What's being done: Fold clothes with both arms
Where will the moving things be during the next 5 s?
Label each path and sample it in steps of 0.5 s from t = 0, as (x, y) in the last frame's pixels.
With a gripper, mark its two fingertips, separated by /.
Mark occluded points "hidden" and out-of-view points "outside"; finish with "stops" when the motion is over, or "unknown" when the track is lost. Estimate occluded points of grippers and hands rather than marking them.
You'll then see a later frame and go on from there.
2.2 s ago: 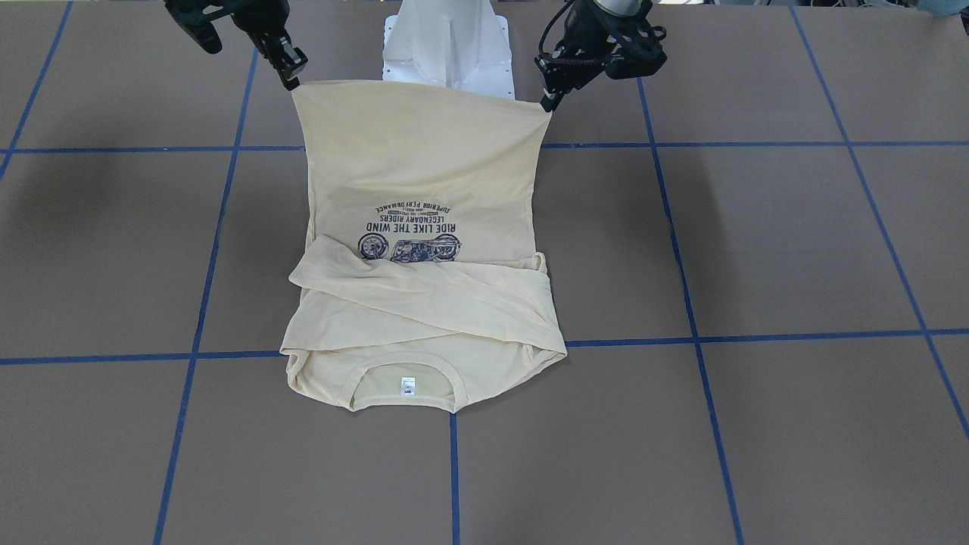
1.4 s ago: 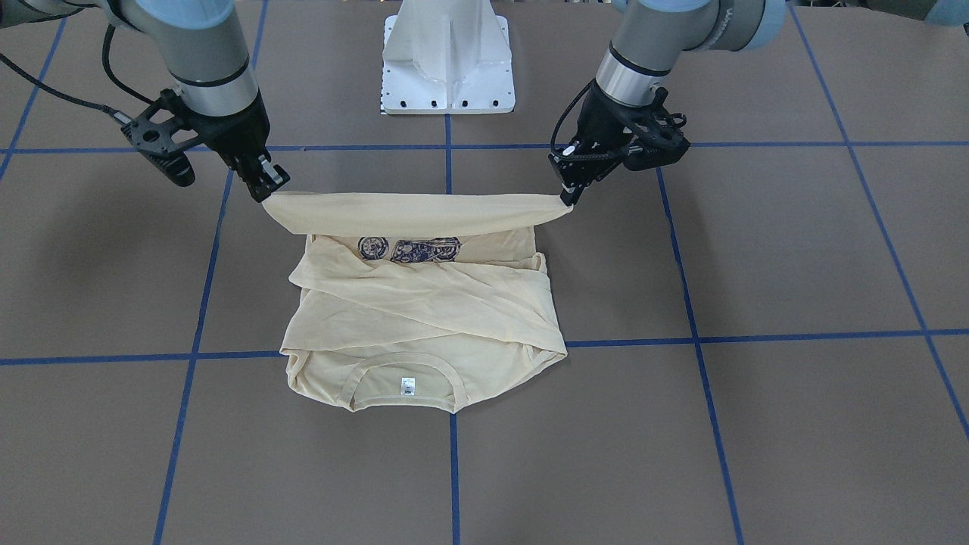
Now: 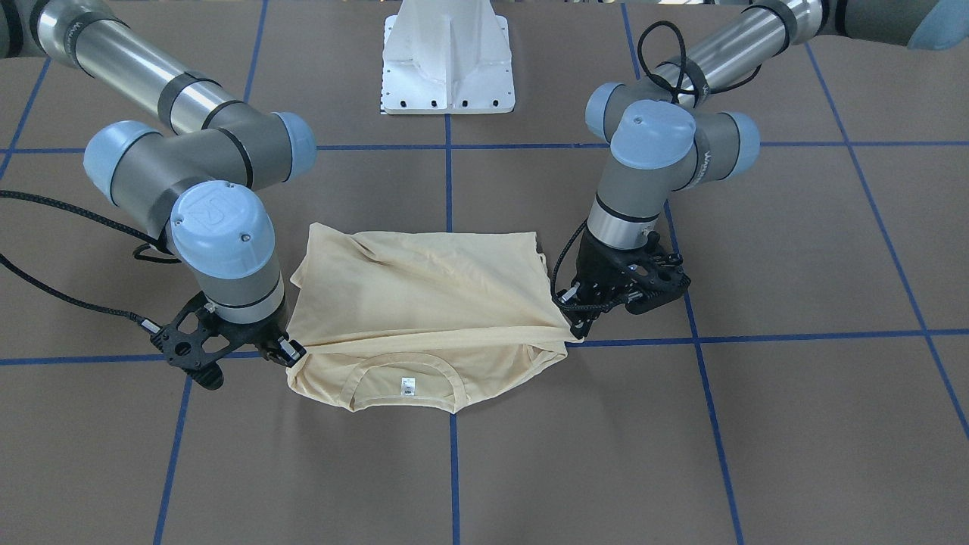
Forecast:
robot's left gripper: (578, 335)/(578, 335) (583, 357)/(582, 358) (581, 365)/(581, 365) (584, 363)/(572, 368) (583, 360)/(565, 366) (593, 332)/(574, 337) (602, 318)/(583, 322) stops
robot's right gripper: (270, 352)/(270, 352) (273, 373)/(273, 373) (270, 381)/(270, 381) (278, 385)/(277, 384) (298, 395)/(272, 377) (287, 321)/(257, 300) (312, 251)/(288, 235) (330, 244)/(308, 229) (327, 248)/(308, 234) (316, 242)/(314, 241) (305, 208)/(304, 208)

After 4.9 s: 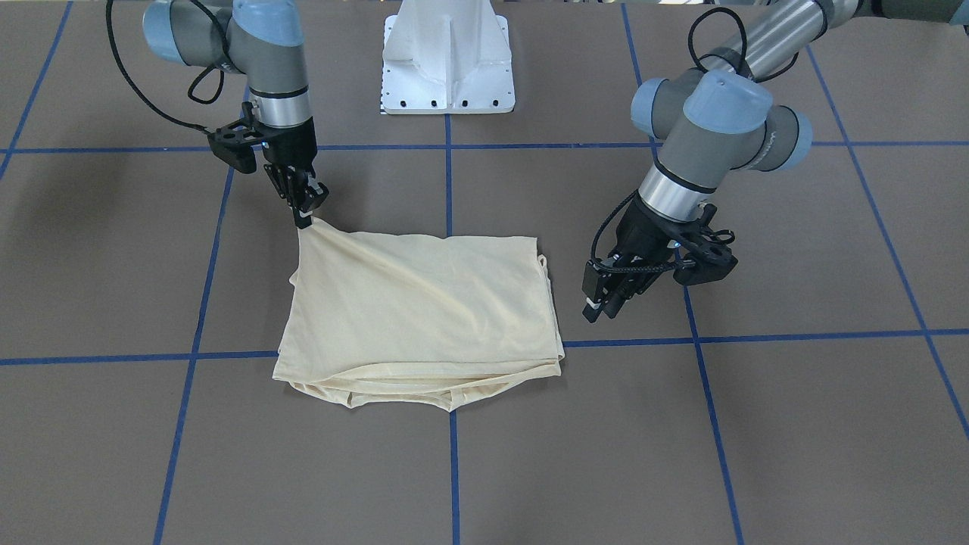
cream printed T-shirt: (419, 316) (391, 263) (372, 224) (371, 215) (371, 215) (371, 215) (371, 215) (371, 215) (378, 219) (405, 234) (433, 250)
robot's left gripper: (607, 316)/(588, 320) (589, 292)/(571, 294) (562, 269)/(542, 269) (541, 248)/(520, 248) (526, 216)/(504, 217) (517, 207)/(494, 208) (518, 214)/(495, 215) (513, 219)/(491, 220) (509, 221)/(490, 223) (504, 228)/(504, 228) (553, 285)/(552, 285)
robot's right gripper: (305, 226)/(304, 226) (315, 149)/(315, 149) (334, 94)/(333, 93) (339, 90)/(323, 74) (330, 103)/(300, 72) (302, 136)/(267, 103) (295, 148)/(259, 114) stops

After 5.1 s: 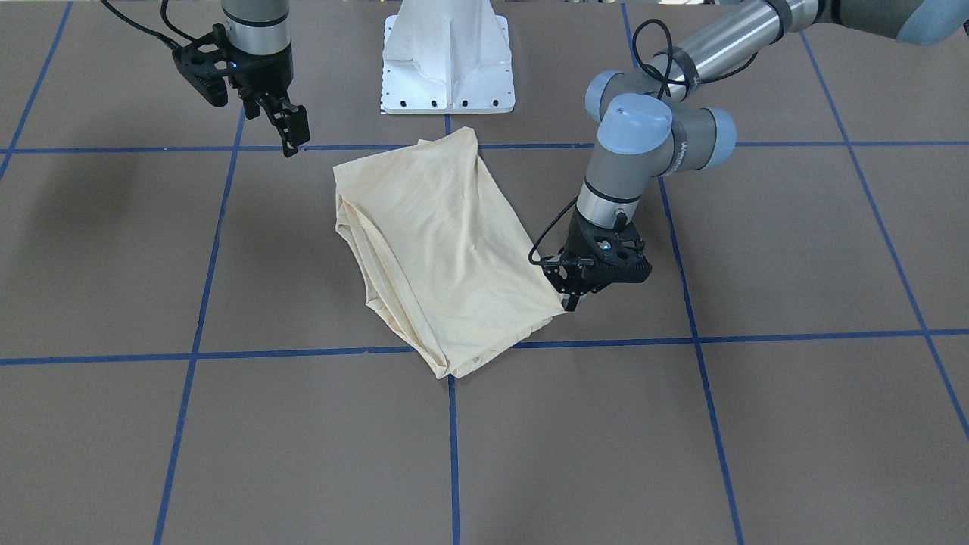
cream printed T-shirt: (441, 254) (469, 287) (472, 291) (472, 291) (472, 291) (472, 291) (472, 291) (472, 291) (472, 290) (469, 286) (468, 283)
robot's left gripper: (565, 308)/(565, 308) (567, 385)/(567, 385) (586, 378)/(564, 377) (602, 350)/(578, 349) (600, 349)/(576, 347) (599, 349)/(575, 347) (601, 349)/(577, 347) (602, 348)/(578, 347) (601, 313)/(579, 312) (577, 225)/(560, 228) (543, 187)/(530, 193)
robot's right gripper: (291, 154)/(256, 119) (327, 169)/(293, 140) (376, 173)/(347, 147) (406, 182)/(387, 155) (413, 198)/(398, 173) (415, 202)/(402, 178) (414, 199)/(407, 188) (412, 201)/(412, 199) (407, 194)/(407, 193) (401, 182)/(400, 181) (400, 180)/(399, 179)

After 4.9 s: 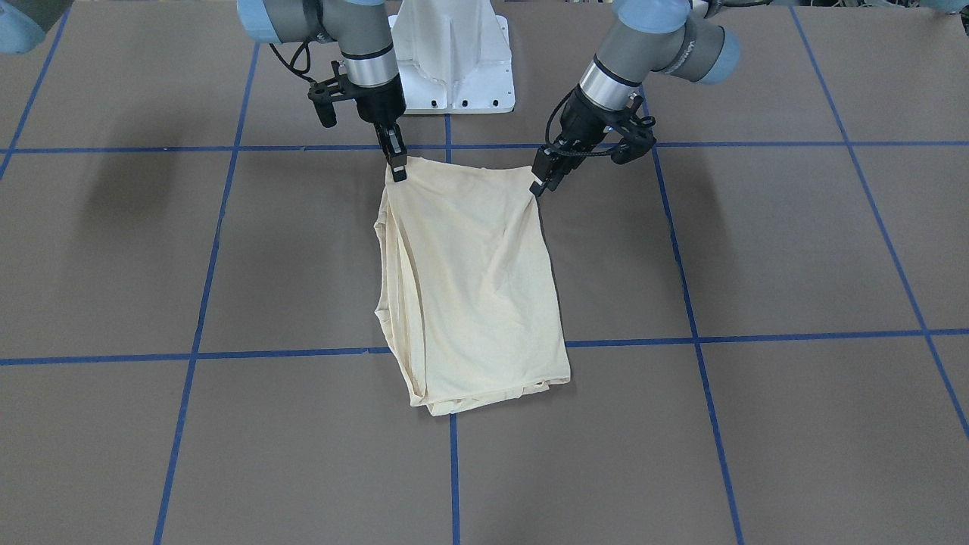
cream printed T-shirt: (468, 283) (468, 283) (468, 283) (467, 282) (466, 279) (465, 277) (459, 261) (446, 229) (446, 240) (450, 263) (453, 280)
robot's left gripper: (547, 191)/(534, 196) (543, 185)/(530, 191) (540, 175)/(526, 182) (535, 169)/(523, 176) (526, 168)/(526, 168) (521, 157)/(521, 157) (516, 146)/(516, 146) (510, 107)/(510, 107) (527, 139)/(527, 139) (535, 197)/(535, 197) (535, 234)/(535, 234)
robot's right gripper: (400, 181)/(399, 179) (400, 180)/(399, 179) (400, 180)/(400, 179) (401, 178)/(400, 176) (401, 176)/(400, 175) (401, 175)/(400, 173) (393, 160)/(392, 159) (380, 122)/(380, 121) (366, 158)/(366, 156) (370, 230)/(370, 228) (389, 289)/(389, 287)

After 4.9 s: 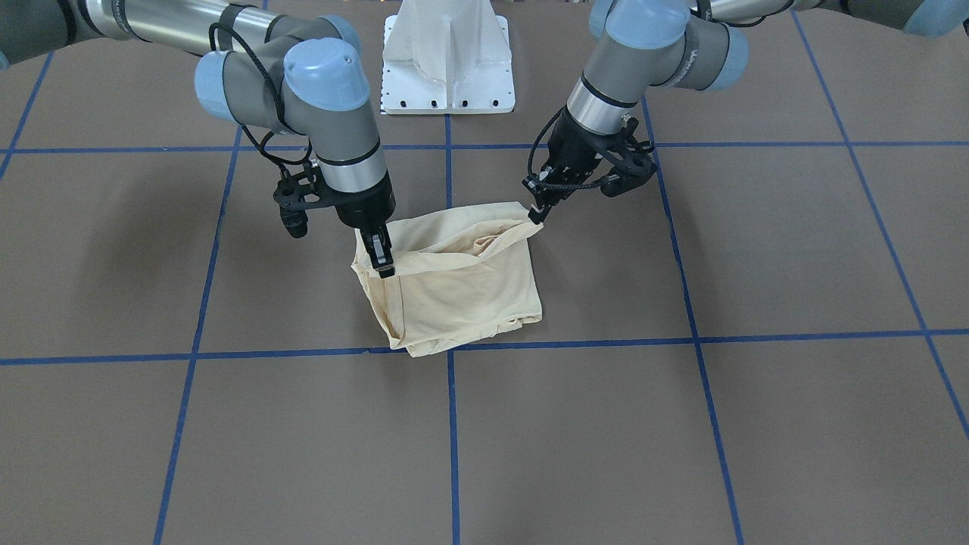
robot's left gripper: (534, 222)/(534, 222) (545, 277)/(545, 277) (584, 333)/(569, 339) (612, 343)/(586, 352) (686, 323)/(655, 322) (844, 290)/(807, 280) outside/(957, 226) outside outside outside outside
robot's right gripper: (387, 275)/(386, 273) (389, 320)/(389, 318) (391, 378)/(379, 359) (350, 433)/(319, 390) (214, 430)/(171, 394) (6, 401)/outside outside outside outside outside outside

